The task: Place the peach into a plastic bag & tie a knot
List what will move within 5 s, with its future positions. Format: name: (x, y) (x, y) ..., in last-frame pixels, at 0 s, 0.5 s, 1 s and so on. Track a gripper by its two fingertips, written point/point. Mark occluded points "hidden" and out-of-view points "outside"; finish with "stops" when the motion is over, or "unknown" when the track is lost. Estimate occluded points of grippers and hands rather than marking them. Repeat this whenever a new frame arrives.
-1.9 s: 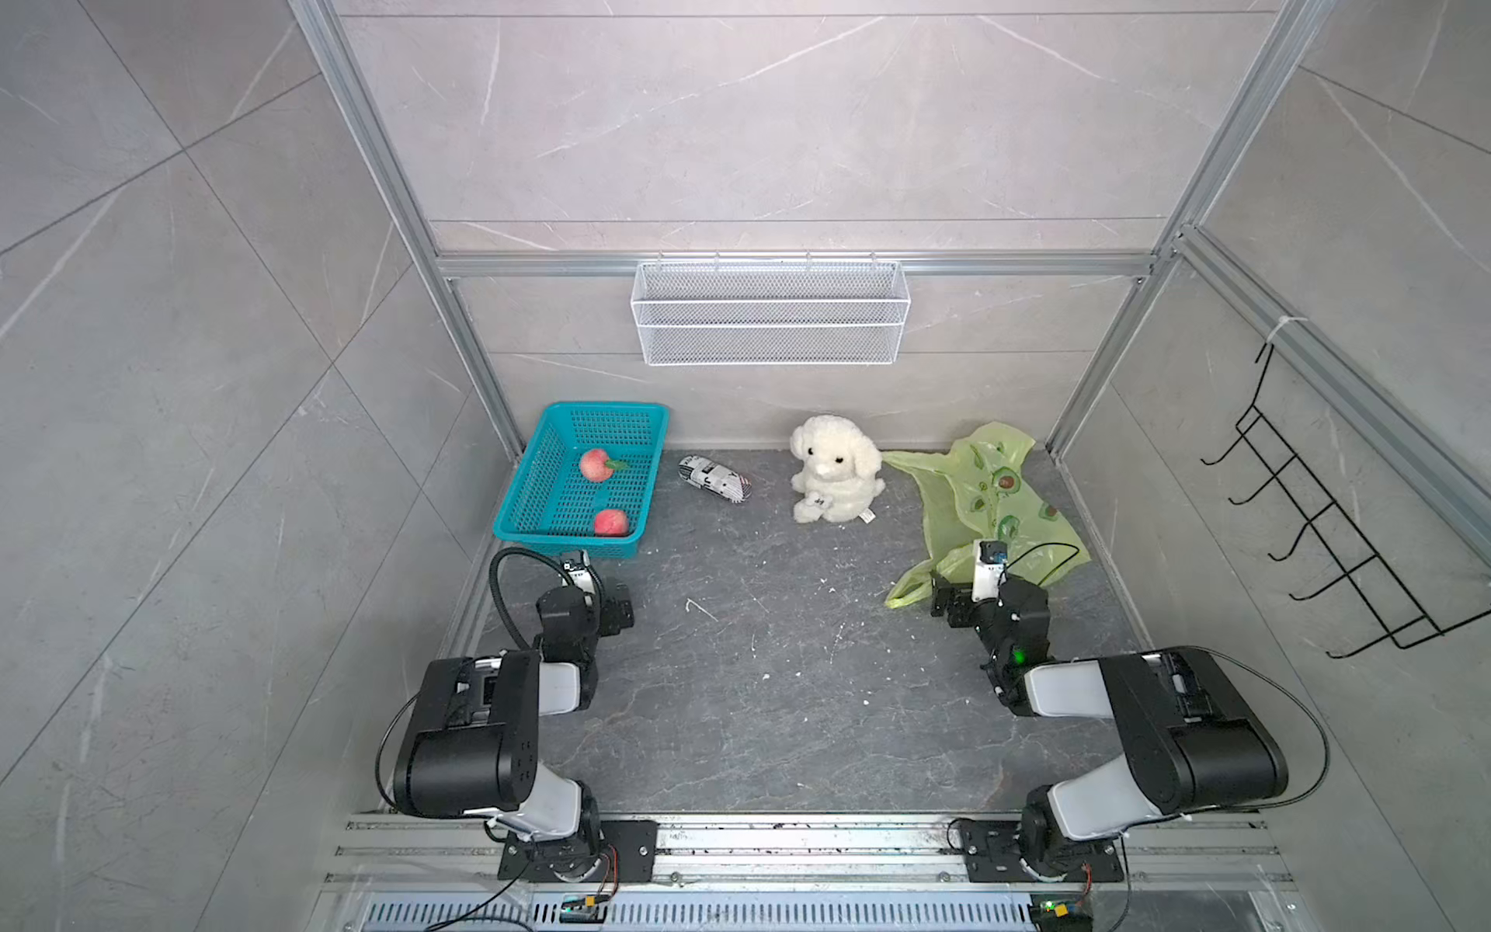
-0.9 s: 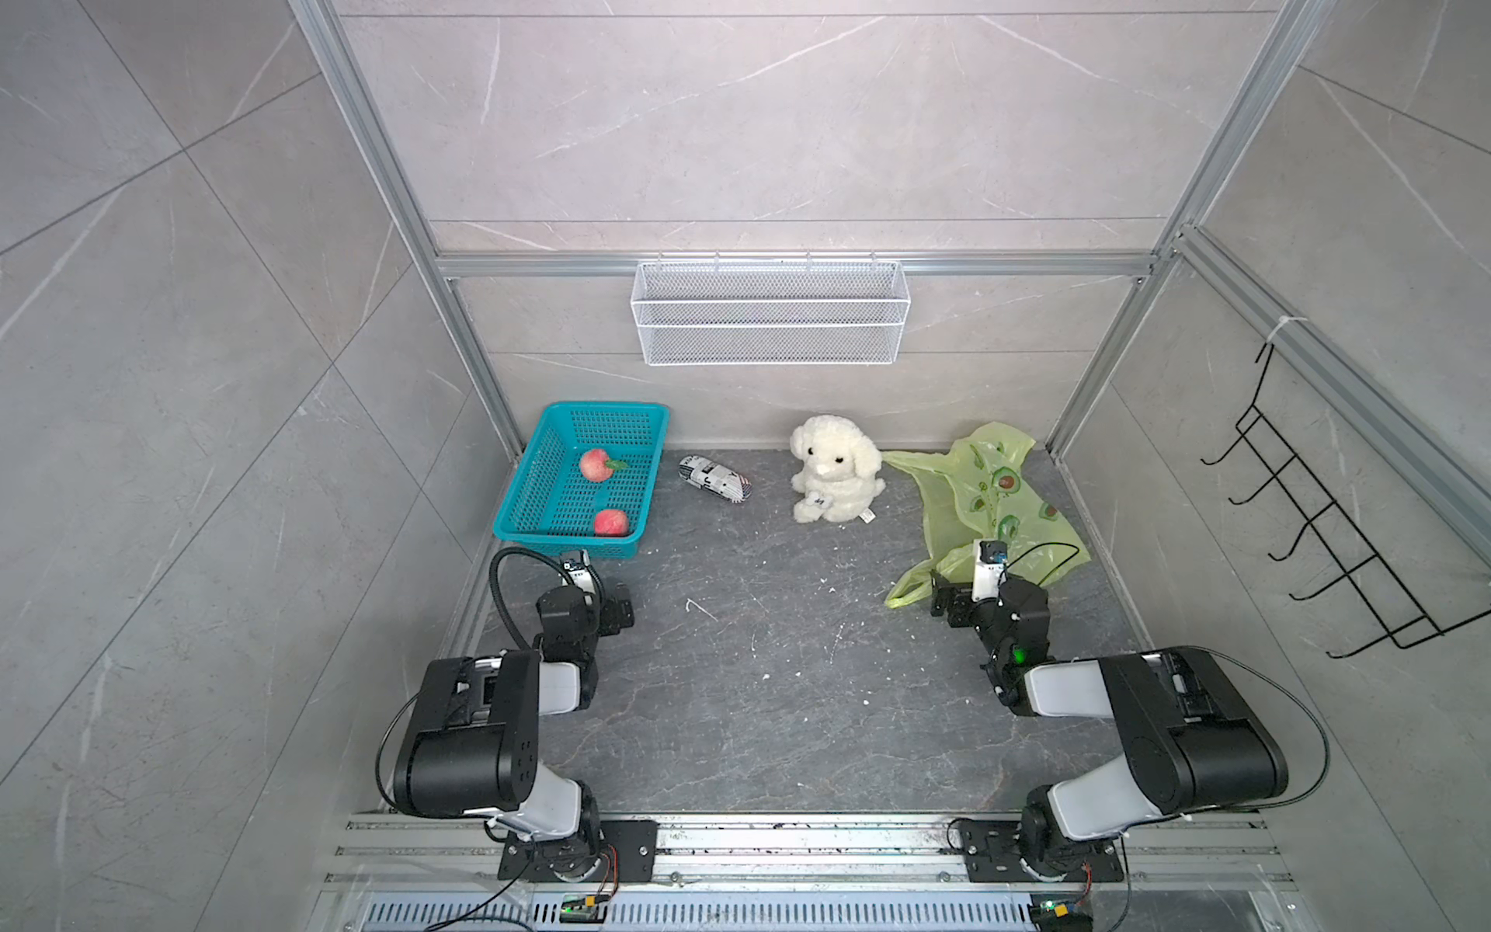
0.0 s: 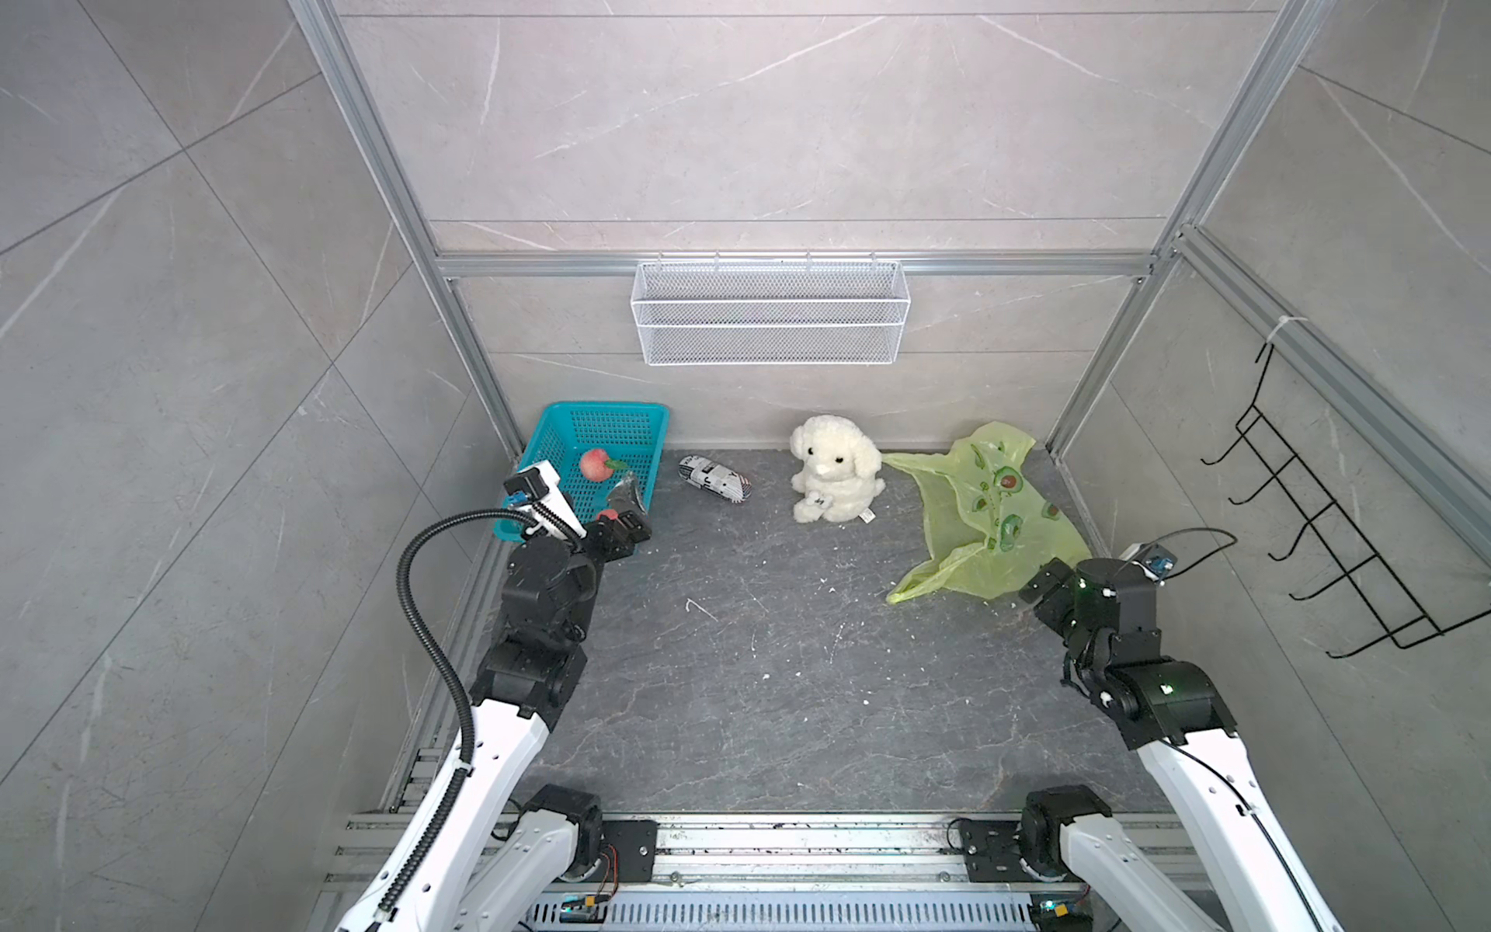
green plastic bag: (985, 513) (984, 508) (982, 504) (986, 523) (1000, 578) (1013, 634) (912, 589) (844, 578) (800, 591) (755, 603) (756, 601)
robot's left gripper: (574, 496)/(634, 476) (685, 535)/(737, 518) (690, 552)/(742, 535) (737, 552)/(781, 539) (839, 599)/(871, 581) (916, 627)/(939, 594) (873, 577)/(874, 576) (775, 621)/(776, 621) (762, 597)/(763, 598) (766, 555)/(767, 555) (781, 543)/(782, 543)
robot's right gripper: (1044, 568)/(1104, 613) (963, 563)/(1017, 599) (967, 567)/(968, 567) (1017, 527)/(1017, 528) (1027, 532)/(1028, 533) (993, 549)/(993, 550) (980, 566)/(995, 579) (947, 550)/(977, 571) (873, 616)/(907, 626) (862, 670)/(885, 668) (801, 645)/(835, 660)

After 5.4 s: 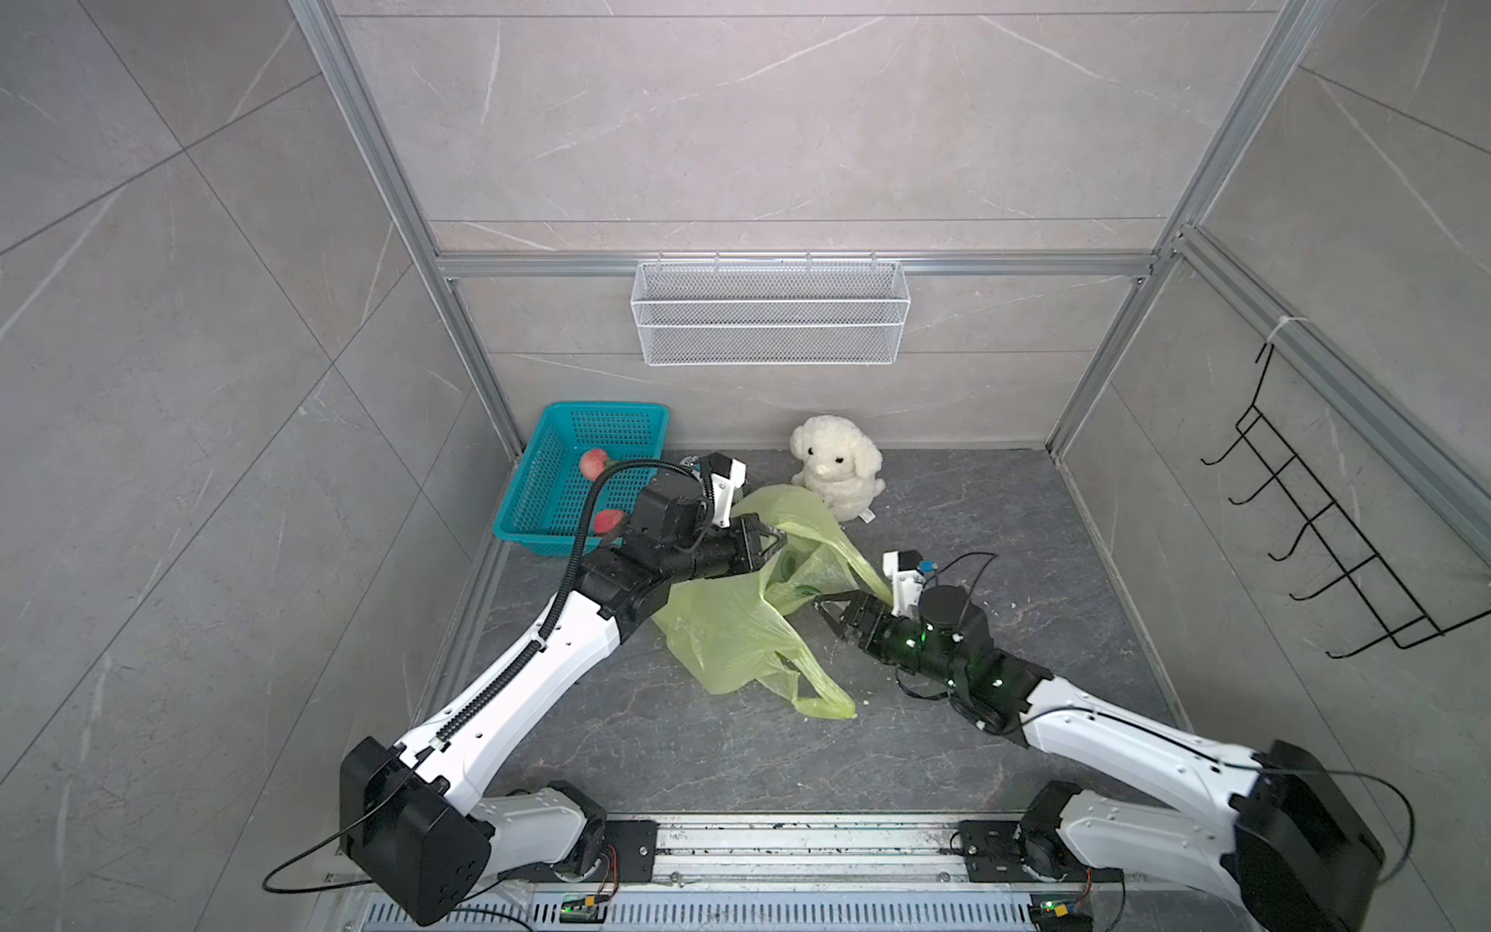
green plastic bag: (757, 599) (778, 582) (757, 580) (770, 583) (780, 578) (770, 579) stops
robot's left gripper: (782, 537)/(783, 537) (765, 518)/(765, 518) (770, 503)/(770, 502) (777, 506)/(778, 506) (778, 525)/(779, 524) (685, 533)/(702, 522) (593, 487)/(648, 454) (582, 486)/(623, 453) (577, 478)/(616, 449) (589, 475)/(614, 457) (601, 465)/(602, 464)
robot's right gripper: (815, 601)/(841, 617) (868, 642)/(883, 644) (841, 633)/(848, 642) (792, 591)/(798, 609) (787, 576)/(787, 576) (816, 594)/(816, 595) stops

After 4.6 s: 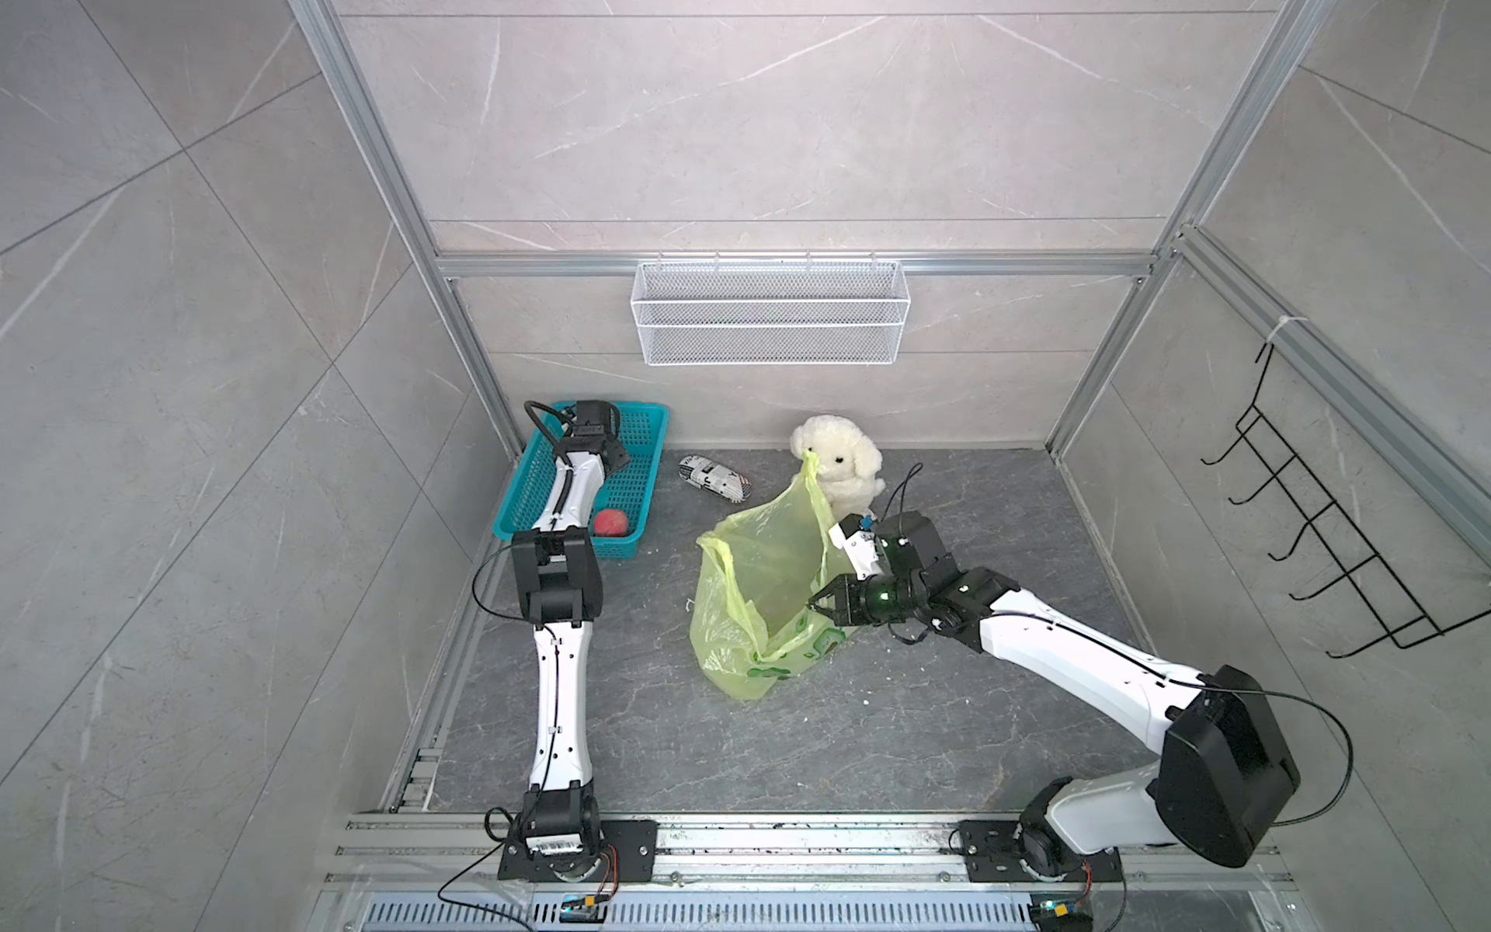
peach with green leaf: hidden hidden hidden (601, 454) hidden hidden (676, 370) (767, 452) (806, 543) (792, 599) (786, 652)
robot's left gripper: (591, 471)/(613, 456) (602, 466)/(603, 466) (586, 452)/(612, 435) (575, 452)/(608, 426) (590, 455)/(610, 440) (602, 455)/(615, 444) (639, 396)/(657, 383) (769, 451)/(792, 450) (797, 539)/(820, 541) (780, 541)/(828, 551) (685, 472)/(743, 461)
robot's right gripper: (810, 604)/(811, 604) (812, 602)/(813, 602) (816, 601)/(817, 601) (816, 600)/(817, 600) (816, 599)/(816, 599) (818, 597)/(819, 597) (829, 598)/(830, 598) (834, 592)/(835, 592) stops

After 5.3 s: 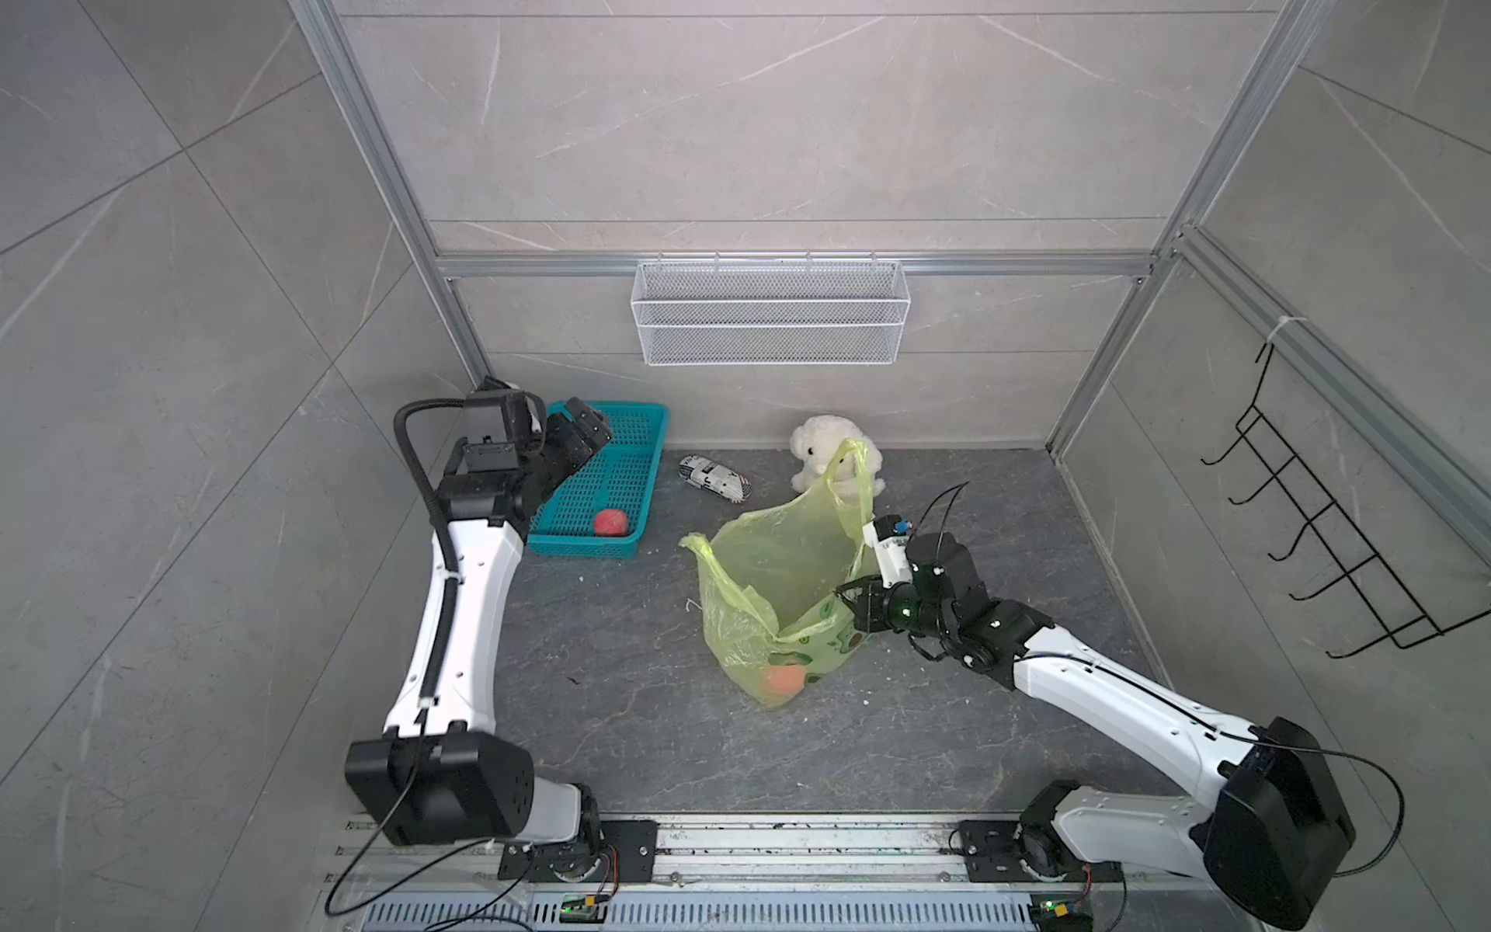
pink-red peach: (610, 522) (610, 522) (613, 521) (619, 511) (616, 470) (785, 486) (797, 539) (795, 585) (797, 595) stops
robot's left gripper: (564, 461)/(606, 419) (579, 511)/(615, 474) (597, 533)/(630, 507) (616, 519)/(625, 511) (594, 467)/(608, 454) (777, 478)/(797, 478) (804, 530)/(826, 529) (774, 533)/(836, 526) (686, 566)/(752, 561) (714, 595)/(774, 584) (746, 539)/(747, 538)

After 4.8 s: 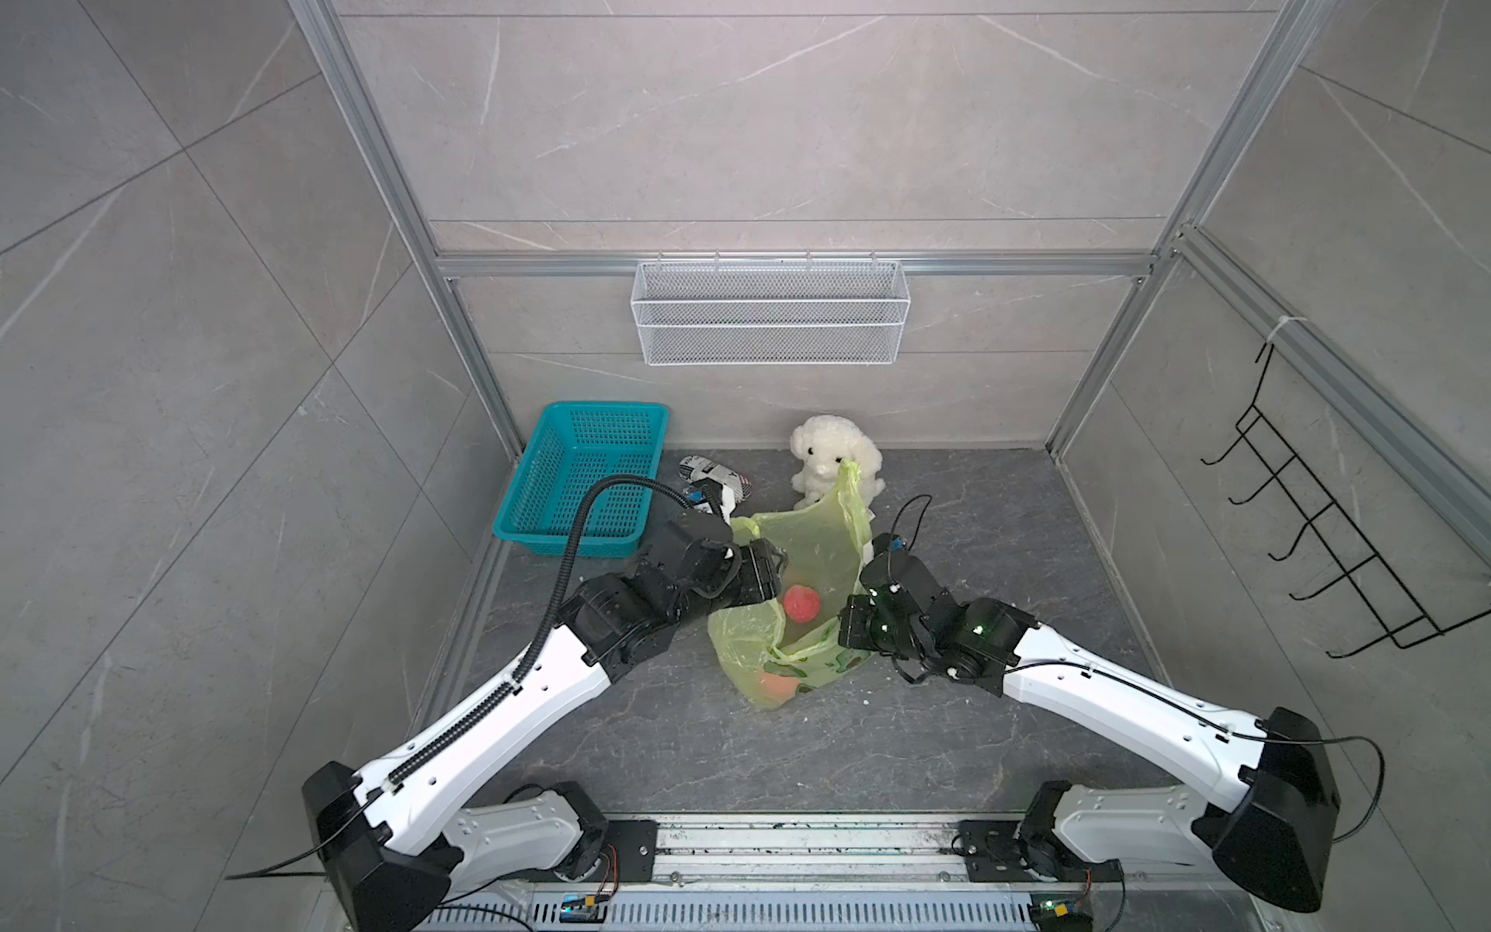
green plastic bag: (792, 594) (798, 585) (801, 583) (796, 590) (794, 585) (802, 578) (807, 573) (811, 574) (820, 571) stops
peach with green leaf: (776, 685) (760, 669) (754, 664) (755, 670) (751, 664) (749, 650) (753, 640) (760, 638) (765, 634) (792, 641) (805, 647)
robot's left gripper: (747, 563)/(782, 555) (729, 521)/(730, 521) (753, 522)/(754, 522) (763, 530)/(763, 529) (704, 503)/(745, 485) (710, 524)/(741, 519) (723, 472)/(749, 488) (779, 474)/(792, 489) (796, 507)/(801, 517) (808, 537)/(813, 545) (809, 534)/(820, 544)
robot's right gripper: (843, 615)/(843, 615) (871, 588)/(909, 586) (771, 597)/(794, 571) (732, 575)/(747, 556) (731, 553)/(732, 552) (760, 537)/(761, 536) (761, 532)/(761, 532) (775, 520)/(775, 520) (783, 518)/(784, 517) stops

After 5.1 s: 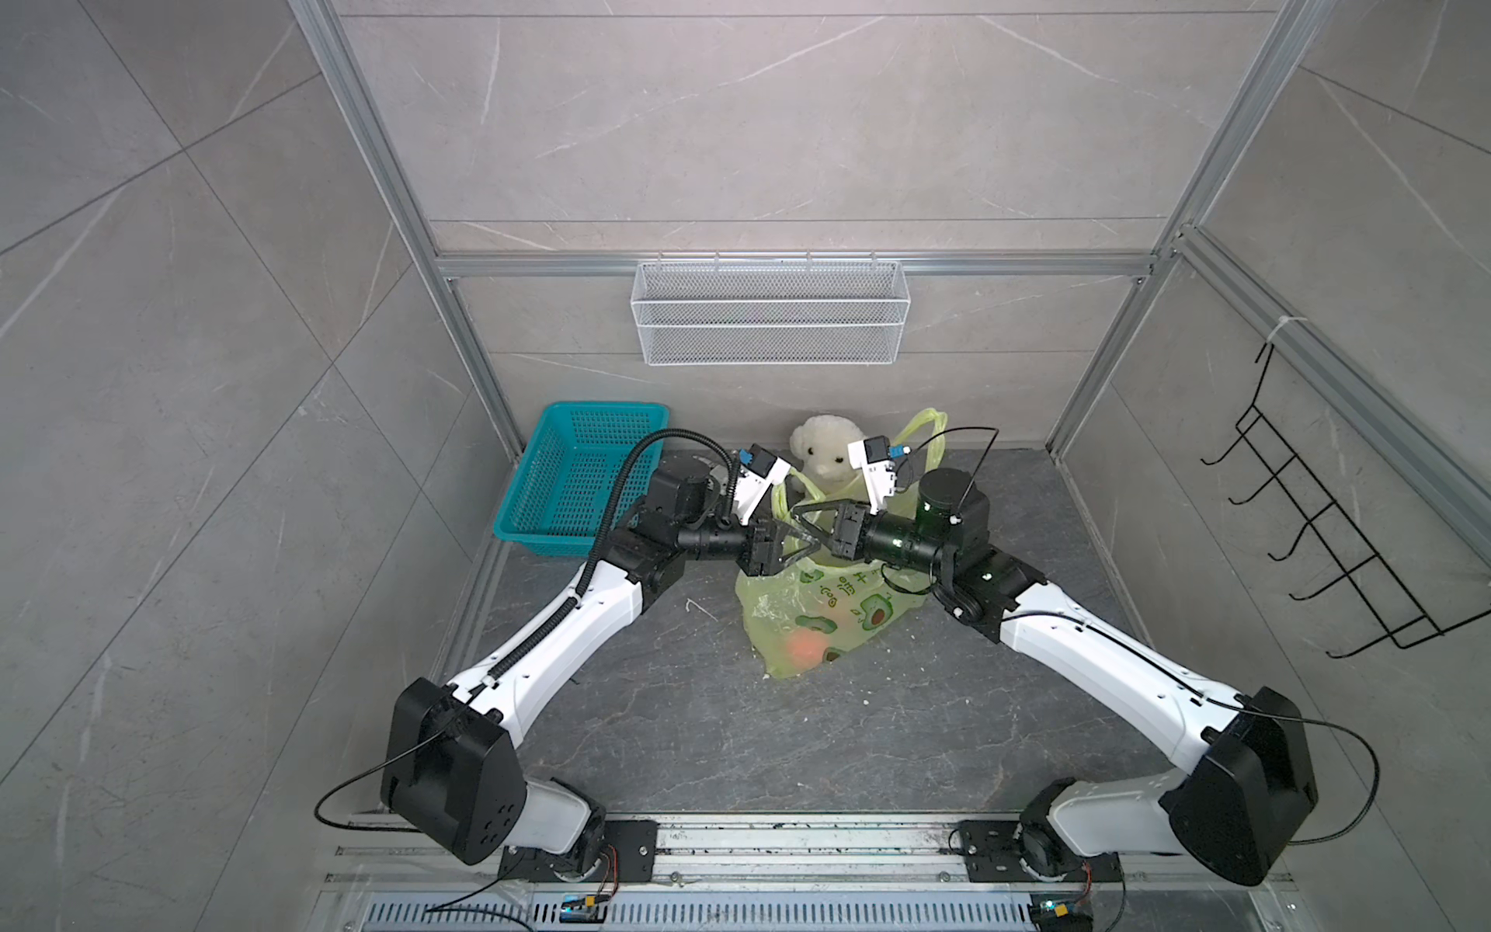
green plastic bag: (829, 573) (834, 573) (836, 567) (831, 569) (830, 570) (829, 571) (829, 569) (827, 567) (836, 589) (848, 617) (860, 645)
peach with green leaf: (806, 648) (806, 645) (796, 641) (792, 644) (790, 649) (791, 650) (797, 649) (804, 646) (811, 666) (817, 692) (822, 718)
robot's left gripper: (803, 531)/(819, 544) (814, 538)/(815, 538) (803, 533)/(803, 533) (800, 533)/(801, 533) (800, 541)/(801, 542) (801, 545)/(802, 546) (802, 545)/(803, 546) (804, 547)/(804, 548) (802, 544)/(803, 545) (813, 536)/(813, 537) (840, 603)/(841, 604)
robot's right gripper: (794, 513)/(794, 513) (797, 515)/(804, 516) (947, 476)/(985, 489) (967, 521)/(989, 543) (936, 475)/(940, 481) (879, 459)/(893, 453) (870, 451)/(896, 450) (848, 424)/(864, 423) (864, 449)/(864, 449) (882, 510)/(883, 510) (849, 535)/(850, 535)

